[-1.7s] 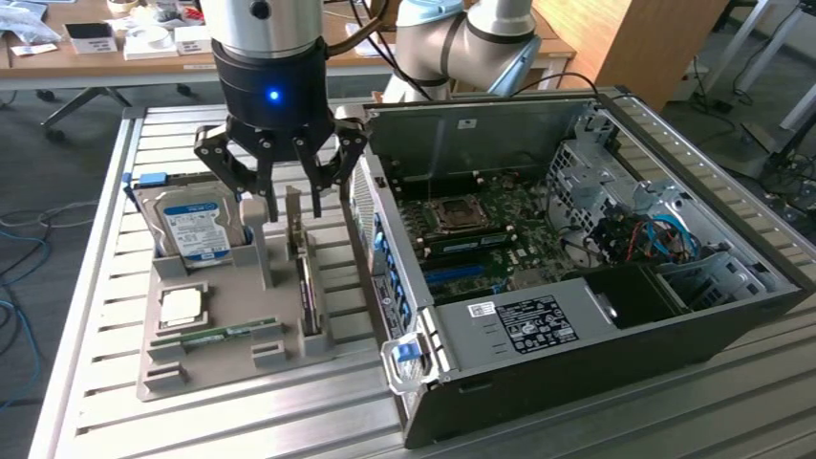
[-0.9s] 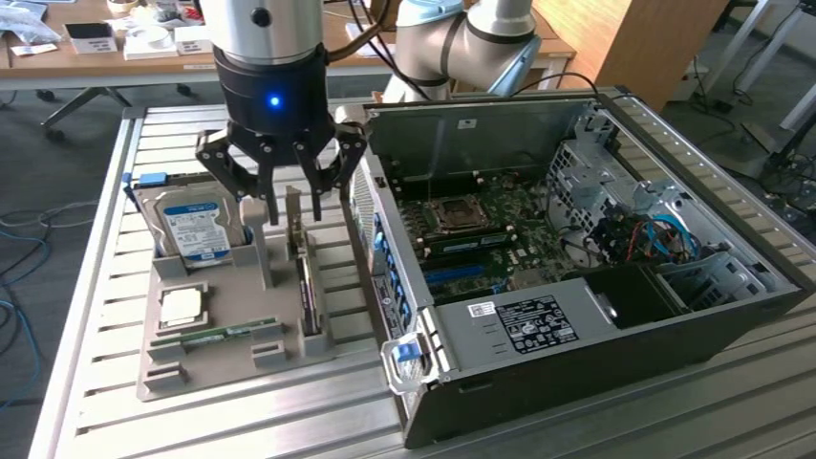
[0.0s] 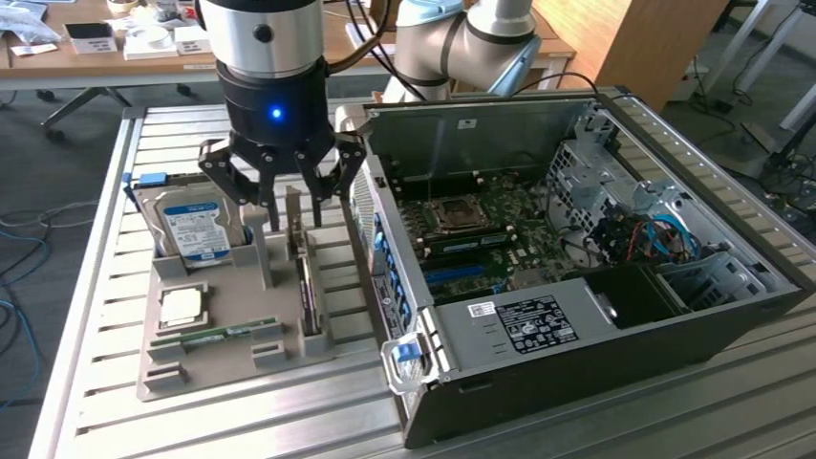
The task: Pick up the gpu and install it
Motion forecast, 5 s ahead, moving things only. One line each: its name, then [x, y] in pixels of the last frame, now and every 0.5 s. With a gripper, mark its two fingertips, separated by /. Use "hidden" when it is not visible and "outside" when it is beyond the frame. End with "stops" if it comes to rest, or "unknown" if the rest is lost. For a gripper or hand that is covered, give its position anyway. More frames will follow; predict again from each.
gripper: [315, 220]/[277, 223] [315, 221]/[277, 224] [315, 221]/[277, 224] [315, 223]/[277, 226] [315, 227]/[278, 230] [316, 230]/[278, 233] [316, 231]/[278, 235] [316, 231]/[278, 235] [316, 236]/[279, 239] stops

